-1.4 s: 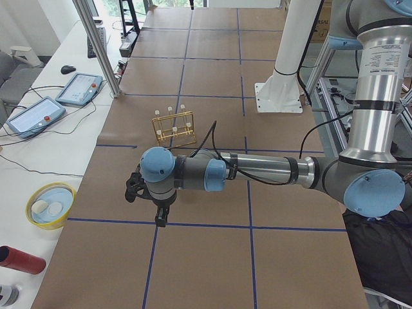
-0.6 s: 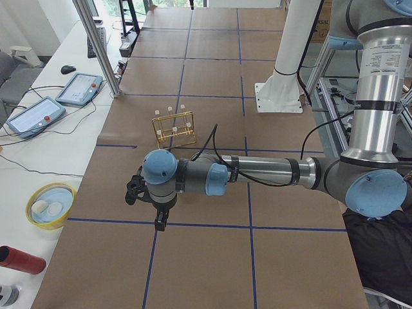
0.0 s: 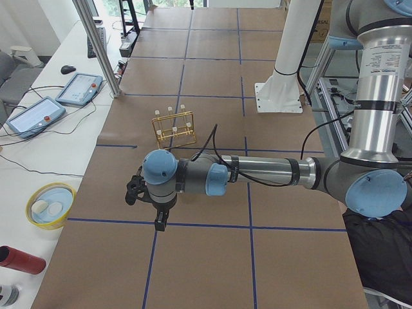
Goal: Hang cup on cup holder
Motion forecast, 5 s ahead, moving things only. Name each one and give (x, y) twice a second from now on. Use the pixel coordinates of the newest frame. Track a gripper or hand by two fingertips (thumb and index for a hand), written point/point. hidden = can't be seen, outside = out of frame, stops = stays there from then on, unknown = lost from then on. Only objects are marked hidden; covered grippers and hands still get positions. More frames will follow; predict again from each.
robot's left gripper: (163, 225)/(169, 201) (163, 225)/(169, 201) (162, 224)/(168, 200) (161, 222)/(167, 198) (159, 217)/(165, 193) (159, 197)/(164, 174) (159, 177)/(163, 157) (162, 165)/(164, 147) (169, 162)/(170, 145) (172, 166)/(173, 149) (171, 173)/(171, 156)

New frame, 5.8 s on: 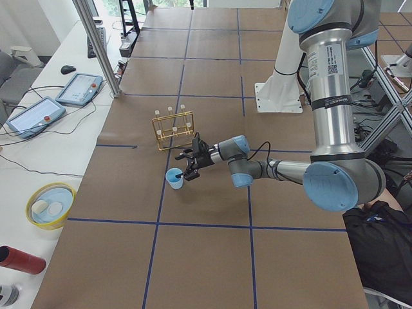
light blue cup: (174, 178) (174, 178) (174, 178) (174, 178) (174, 178) (174, 178) (171, 178) (170, 178) (170, 177) (170, 174) (173, 166)
human hand on the right: outside (364, 195)/(360, 191) (361, 194)/(356, 190) (357, 193)/(352, 189) stops
robot's left gripper: (176, 177)/(175, 160) (179, 182)/(178, 166) (179, 183)/(179, 167) (178, 183)/(178, 168) (177, 185)/(177, 169) (173, 188)/(173, 173) (168, 190)/(168, 174) (168, 190)/(168, 175) (168, 190)/(168, 174) (168, 188)/(168, 176) (171, 178)/(172, 166)

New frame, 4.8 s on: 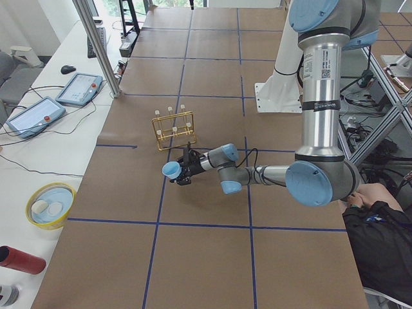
light blue cup: (172, 170) (176, 159) (179, 147) (178, 140) (173, 136) (180, 128) (186, 122) (187, 122) stops
robot's left gripper: (170, 181)/(170, 170) (172, 169)/(176, 159) (172, 155)/(179, 151) (169, 140)/(177, 144) (162, 130)/(168, 142) (168, 120)/(172, 135) (178, 115)/(179, 130) (180, 117)/(181, 131) stops

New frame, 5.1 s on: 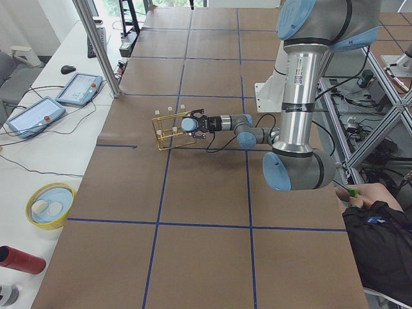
robot's left gripper: (182, 119)/(182, 132) (183, 120)/(183, 133) (183, 119)/(184, 133) (185, 117)/(186, 135) (185, 117)/(186, 135) (187, 119)/(187, 138) (188, 120)/(188, 138) (186, 128)/(189, 136) (186, 131)/(192, 129) (180, 137)/(188, 130) (177, 149)/(188, 139)

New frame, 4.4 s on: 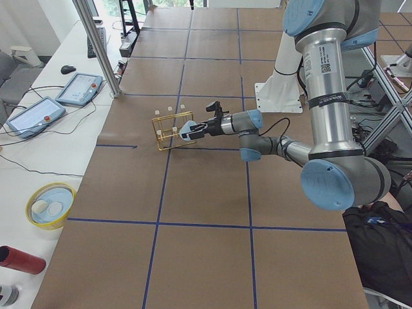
robot's left gripper: (181, 136)/(189, 129) (177, 146)/(188, 137) (177, 165)/(188, 153) (170, 177)/(179, 163) (166, 191)/(177, 176) (170, 209)/(180, 189) (173, 220)/(181, 198) (179, 220)/(184, 197) (179, 225)/(184, 201) (178, 227)/(183, 203) (178, 229)/(183, 205)

